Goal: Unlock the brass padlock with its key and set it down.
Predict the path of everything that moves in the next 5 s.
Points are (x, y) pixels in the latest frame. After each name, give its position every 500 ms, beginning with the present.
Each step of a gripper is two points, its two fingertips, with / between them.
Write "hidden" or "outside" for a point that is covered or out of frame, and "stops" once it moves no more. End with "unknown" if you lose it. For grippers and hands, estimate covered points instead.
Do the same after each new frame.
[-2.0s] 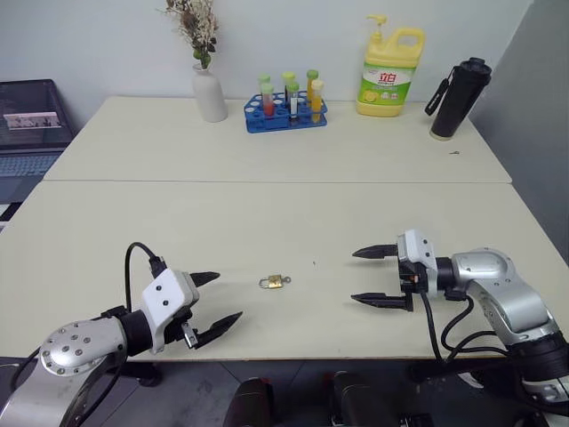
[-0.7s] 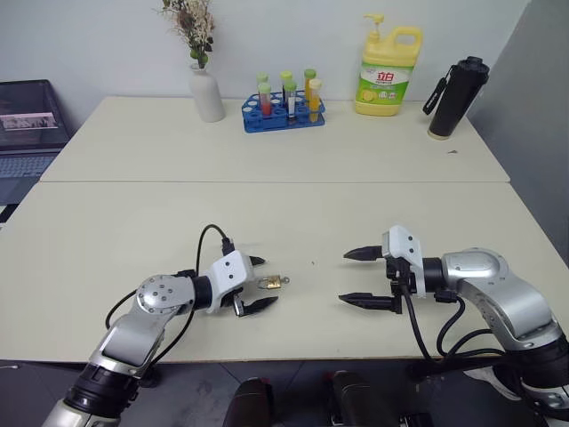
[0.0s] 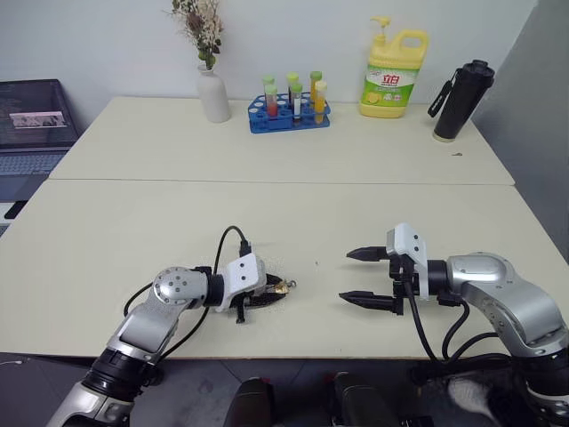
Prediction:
brass padlock: (277, 287) (280, 284) (295, 265) (301, 260) (308, 254) stops
small silver key: (292, 284) (294, 281) (310, 263) (317, 258) (324, 254) (327, 255) (326, 258) stops
left gripper: (284, 280)/(286, 294) (286, 276)/(288, 291) (301, 257)/(302, 272) (308, 251)/(307, 266) (316, 245)/(313, 261) (319, 245)/(316, 260) (318, 248)/(315, 263) stops
right gripper: (346, 255)/(339, 294) (350, 243)/(340, 282) (351, 236)/(341, 273) (340, 240)/(332, 267) (329, 244)/(323, 262) (323, 252)/(322, 259) (323, 256)/(323, 260) (320, 256)/(320, 258) (318, 253)/(317, 258) (316, 250)/(313, 262) (314, 246)/(308, 267)

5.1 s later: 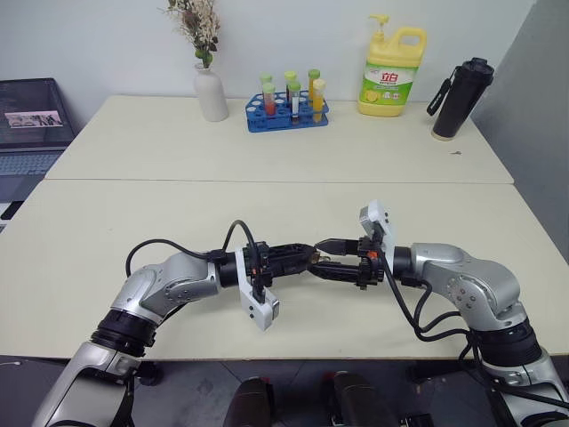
brass padlock: (309, 257) (308, 253) (308, 250) (313, 244) (314, 241) (312, 239) (313, 239) (314, 240) (315, 241) (315, 242) (316, 246)
left gripper: (317, 249)/(313, 262) (315, 251)/(311, 274) (313, 258)/(308, 295) (299, 225)/(299, 243) (295, 210)/(297, 216) (303, 229)/(302, 237) (307, 240)/(307, 246) (313, 246)/(312, 250) (314, 241)/(313, 246) (312, 235)/(311, 239) (303, 237)/(301, 249)
right gripper: (314, 246)/(308, 268) (310, 249)/(307, 259) (310, 248)/(308, 256) (315, 242)/(313, 249) (317, 238)/(314, 246) (317, 235)/(313, 245) (317, 236)/(314, 245) (319, 237)/(315, 247) (319, 239)/(316, 248) (318, 241)/(315, 251) (319, 246)/(316, 256)

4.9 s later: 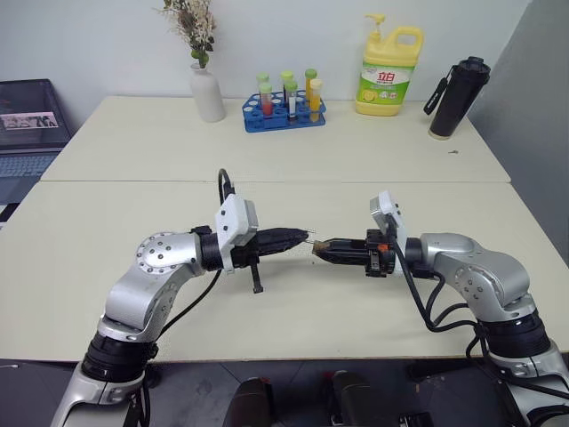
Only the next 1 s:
brass padlock: (315, 243) (323, 261) (319, 269)
left gripper: (309, 232)/(308, 237) (278, 259)/(276, 296) (288, 256)/(286, 301)
right gripper: (317, 243)/(315, 253) (326, 261)/(324, 270) (322, 269)/(318, 277)

